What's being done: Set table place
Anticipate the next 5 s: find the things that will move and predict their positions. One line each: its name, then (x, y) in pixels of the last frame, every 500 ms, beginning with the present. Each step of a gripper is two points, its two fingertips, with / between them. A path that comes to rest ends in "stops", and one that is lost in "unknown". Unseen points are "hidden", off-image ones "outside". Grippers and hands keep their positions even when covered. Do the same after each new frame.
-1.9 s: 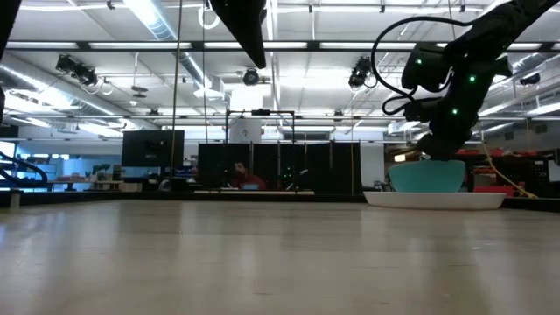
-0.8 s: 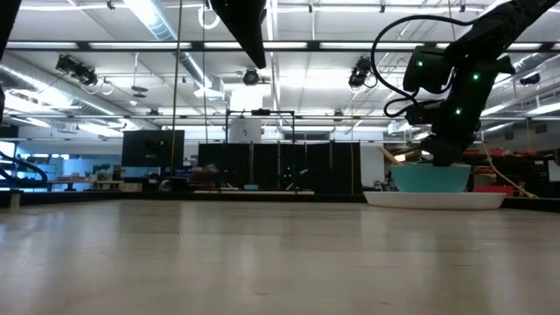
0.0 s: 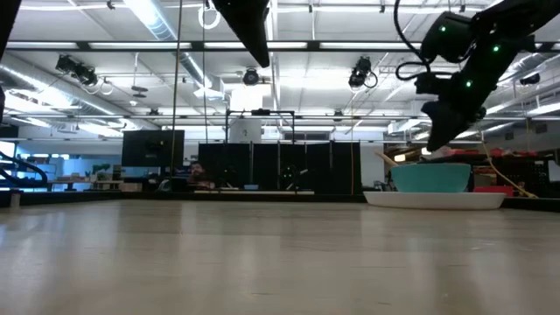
robot's left gripper: (266, 66)/(266, 65) (266, 66)/(266, 65) (266, 66)/(266, 65) (271, 69)/(273, 68) (282, 64)/(284, 62) (284, 62)/(287, 60) (285, 61)/(287, 59) (285, 59)/(287, 57) (285, 60)/(287, 57) (288, 57)/(290, 55) (288, 57)/(291, 55)
robot's right gripper: (430, 151)/(435, 149) (450, 117)/(450, 117) (543, 101)/(543, 102) outside outside outside outside outside outside outside outside

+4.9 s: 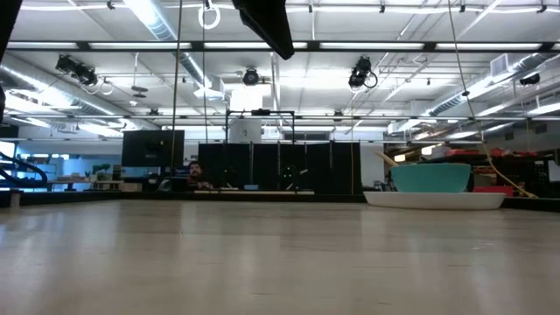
metal fork: hidden hidden hidden hidden hidden hidden hidden hidden (448, 157) (372, 145) (341, 152)
robot's left gripper: (288, 57)/(291, 55) (288, 57)/(291, 55) (288, 57)/(291, 55) (288, 58)/(290, 55) (288, 58)/(291, 55) (288, 58)/(290, 56) (287, 58)/(290, 56) (287, 59)/(289, 56) (263, 59)/(264, 57) (238, 23)/(238, 18) (234, 16)/(232, 9)
robot's right gripper: outside outside outside outside outside outside outside outside (425, 154)/(425, 154) (343, 136)/(344, 137) (337, 141)/(337, 142)

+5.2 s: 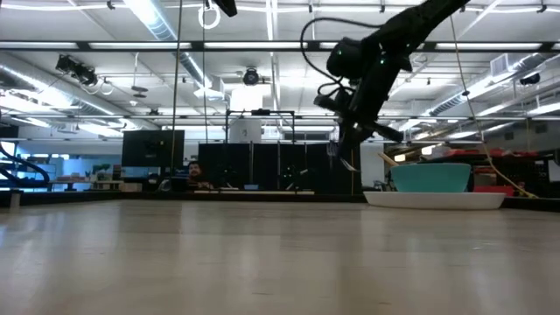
metal fork: (341, 159) (346, 181) (349, 194) (348, 188) (348, 202) stops
robot's left gripper: (234, 16)/(232, 9) (233, 16)/(231, 9) (233, 16)/(231, 9) (233, 16)/(231, 9) (233, 16)/(231, 9) (233, 16)/(231, 9) (233, 14)/(233, 13) (237, 19)/(237, 18) outside outside outside
robot's right gripper: (340, 157)/(341, 157) (345, 184)/(346, 184) (349, 192)/(350, 192) (347, 186)/(349, 187) (345, 185)/(352, 187) (350, 161)/(351, 161) (358, 81)/(358, 82) outside outside outside outside

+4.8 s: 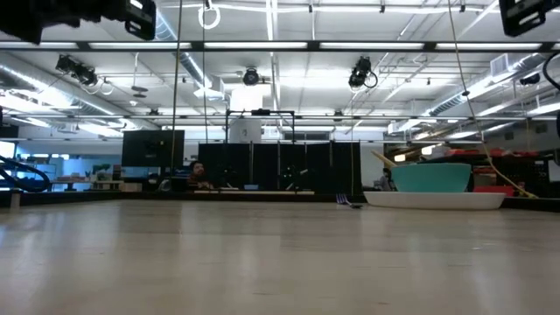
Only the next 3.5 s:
robot's left gripper: outside (111, 25)/(108, 24) (106, 49)/(100, 46) stops

